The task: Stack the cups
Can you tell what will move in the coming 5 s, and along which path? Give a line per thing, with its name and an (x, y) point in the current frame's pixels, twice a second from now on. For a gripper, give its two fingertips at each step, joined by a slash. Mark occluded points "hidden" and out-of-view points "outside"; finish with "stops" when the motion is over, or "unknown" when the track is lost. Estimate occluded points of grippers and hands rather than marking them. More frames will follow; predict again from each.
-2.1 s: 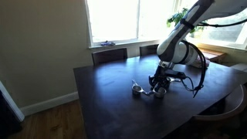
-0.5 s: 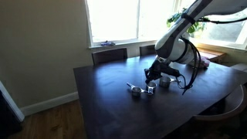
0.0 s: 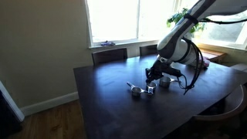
small metal measuring cup: (138, 92) (138, 92) (138, 92) (139, 92) (144, 93) stops
smallest metal measuring cup: (135, 90) (135, 90) (135, 90) (136, 90) (139, 92) stops
gripper: (149, 83)/(147, 82) (153, 85)/(145, 84) (150, 87)/(141, 86) (148, 86)/(145, 86) (147, 85)/(146, 85) (147, 85)/(146, 85) (149, 85)/(148, 85) (150, 83)/(149, 83) (154, 82)/(153, 82) (161, 88)/(154, 87) (160, 88)/(149, 87)

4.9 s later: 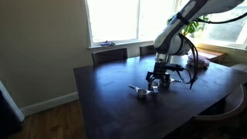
small metal measuring cup: (144, 93) (144, 93) (144, 93) (144, 93) (144, 90) (145, 88) (147, 86) (148, 86) (148, 86) (147, 85) (148, 84)
smallest metal measuring cup: (140, 92) (140, 92) (140, 92) (139, 92) (140, 91) (141, 89) (143, 88) (144, 87) stops
medium metal measuring cup: (154, 86) (155, 87) (154, 86) (153, 85) (154, 81) (155, 77) (157, 75) (159, 75) (159, 77) (158, 75) (158, 72)
gripper: (161, 88)/(150, 88) (160, 91)/(148, 90) (156, 92)/(149, 91) (152, 91)/(151, 91) (150, 88)/(149, 88) (150, 84)/(149, 84) (150, 79)/(149, 79) (152, 79)/(151, 79) (153, 81)/(152, 81) (151, 79)/(150, 79) (151, 75)/(150, 75)

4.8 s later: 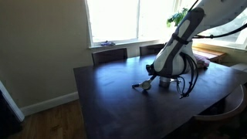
smallest metal measuring cup: (144, 85) (145, 85) (146, 85) (148, 85) (149, 85) (149, 84) (148, 83) stops
medium metal measuring cup: (157, 71) (160, 74) (161, 74) (163, 74) (164, 74) (164, 72) (163, 73) (159, 72) (159, 70) (161, 73) (163, 76)
gripper: (150, 75)/(149, 75) (153, 78)/(152, 77) (154, 78)/(153, 78) (157, 77)/(157, 77) (157, 78)/(156, 78) (159, 74)/(158, 74) (156, 77)/(156, 77) (153, 74)/(152, 73) (154, 71)/(154, 71) (156, 74)/(156, 73) (159, 77)/(158, 77)

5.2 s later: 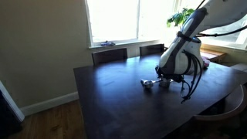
gripper: (159, 78)/(159, 78) (159, 79)/(159, 79) (160, 81)/(159, 81) (162, 82)/(156, 79) (170, 82)/(159, 77) (178, 86)/(166, 79) (181, 86)/(169, 80) (180, 85)/(168, 79) (168, 77)/(157, 73) (168, 69)/(157, 68) (164, 71)/(153, 74)

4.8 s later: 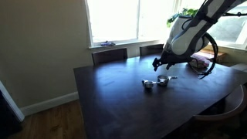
gripper: (167, 69)/(155, 70) (162, 73)/(152, 76) (162, 72)/(152, 76) (159, 70)/(152, 76) (156, 73)/(150, 80) (155, 77)/(150, 84) (154, 82)/(151, 87) (151, 84)/(150, 85) (148, 84)/(147, 85) stops

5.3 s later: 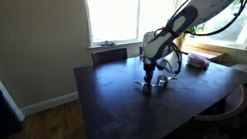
gripper: (149, 86)/(149, 86) (148, 85)/(147, 86) (147, 81)/(147, 81) (152, 78)/(151, 81) (158, 80)/(160, 87) (159, 83)/(162, 91) (158, 83)/(161, 91) (155, 82)/(158, 90) (152, 82)/(155, 89) (151, 83)/(153, 91) (149, 86)/(152, 93)

